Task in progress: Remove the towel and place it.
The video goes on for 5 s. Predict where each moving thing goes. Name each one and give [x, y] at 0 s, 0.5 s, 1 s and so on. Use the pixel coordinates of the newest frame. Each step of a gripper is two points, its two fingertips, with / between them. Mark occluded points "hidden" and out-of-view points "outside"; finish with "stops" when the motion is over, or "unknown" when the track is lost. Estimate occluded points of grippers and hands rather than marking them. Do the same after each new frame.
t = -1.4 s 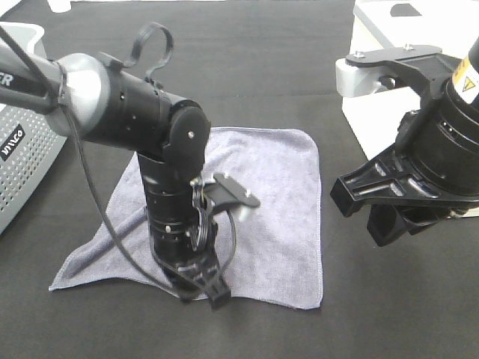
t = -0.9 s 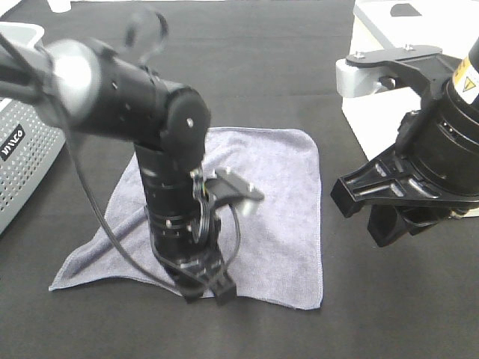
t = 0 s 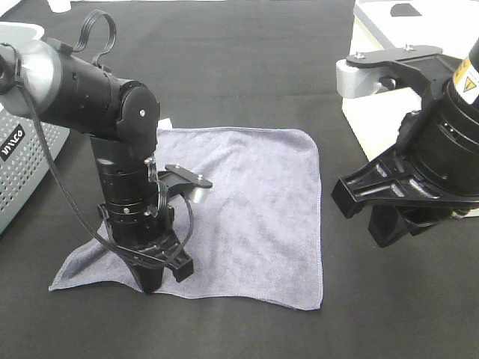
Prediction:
left gripper: [146, 292]/[154, 291] [137, 273]/[164, 283] [120, 214]/[177, 242] [94, 126]/[158, 138] outside outside outside outside outside outside outside
right gripper: [380, 245]/[390, 242] [384, 249]/[422, 234] [388, 253]/[473, 221] [373, 127]/[467, 103] [432, 79]/[474, 64] outside outside outside outside outside outside

